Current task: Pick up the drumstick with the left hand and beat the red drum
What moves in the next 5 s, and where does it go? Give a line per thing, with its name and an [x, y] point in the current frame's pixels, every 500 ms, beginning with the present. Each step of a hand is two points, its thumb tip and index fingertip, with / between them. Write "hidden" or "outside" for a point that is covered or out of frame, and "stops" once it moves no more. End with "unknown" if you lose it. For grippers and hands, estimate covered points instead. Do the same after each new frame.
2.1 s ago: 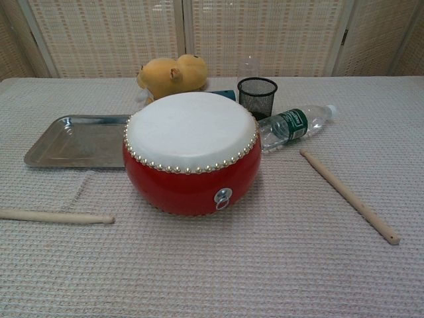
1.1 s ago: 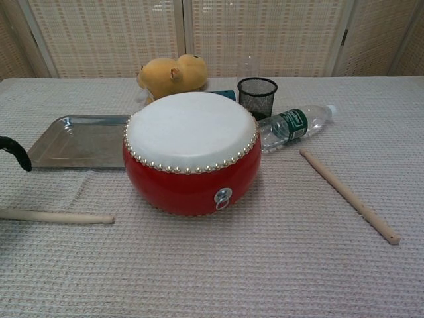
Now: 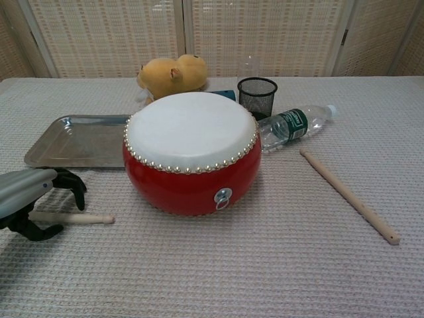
wooden drumstick: [25, 215] [25, 214] [21, 205] [22, 175] [27, 157] [23, 175] [24, 184] [29, 186] [35, 185] [41, 179] [52, 186]
left robot hand: [62, 227]/[81, 209] [66, 229]/[81, 215] [60, 211]/[71, 198] [36, 166]/[42, 150] [9, 137]/[16, 124] [1, 150]/[19, 130] [26, 156]/[36, 135] [59, 165]/[64, 145] [80, 185]/[95, 159] [94, 189]/[106, 165] [90, 194]/[100, 169]

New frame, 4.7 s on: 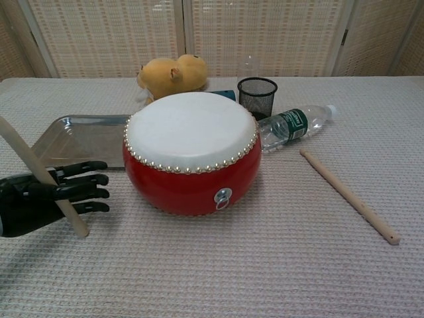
wooden drumstick: [43, 176] [58, 192] [58, 198] [57, 203] [53, 209] [63, 216] [65, 205] [48, 146] [57, 100] [96, 99] [98, 81]
left robot hand: [95, 189]/[107, 166] [86, 197]/[95, 172] [85, 216]/[91, 179] [86, 242]/[77, 208] [87, 267]/[61, 238] [93, 270]/[48, 248] [91, 247]/[39, 235] [68, 180]/[21, 167] [64, 124]/[30, 113] [87, 113]/[68, 109] [97, 105]/[70, 94]

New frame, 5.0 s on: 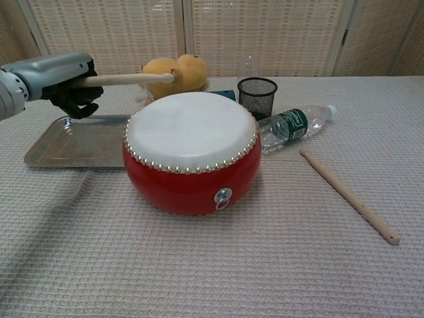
wooden drumstick: [98, 81] [101, 101] [105, 100] [107, 99] [103, 97] [102, 102] [103, 93] [104, 85] [106, 99] [103, 90] [104, 86]
left robot hand: [97, 105]/[70, 94] [93, 119]/[74, 111] [100, 119]/[78, 110] [106, 118]/[80, 109] [101, 113]/[75, 105] [98, 114]/[75, 107] [99, 109]/[75, 101] [105, 107]/[77, 97] [104, 116]/[81, 109] [104, 109]/[78, 101] [103, 106]/[78, 97]

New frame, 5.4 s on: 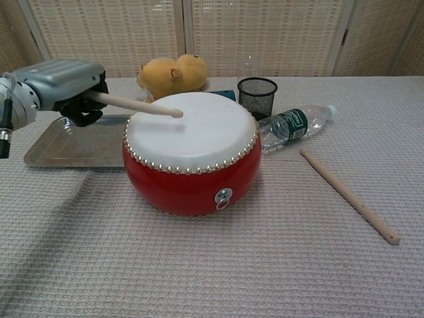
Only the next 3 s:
wooden drumstick: [108, 99] [75, 70] [82, 86] [96, 105] [106, 122] [115, 137] [117, 140]
left robot hand: [101, 113]/[81, 107] [72, 88]/[50, 79] [76, 100]/[59, 94] [87, 115]/[82, 112] [90, 125]/[106, 110] [86, 127]/[109, 86] [81, 114]/[99, 70]

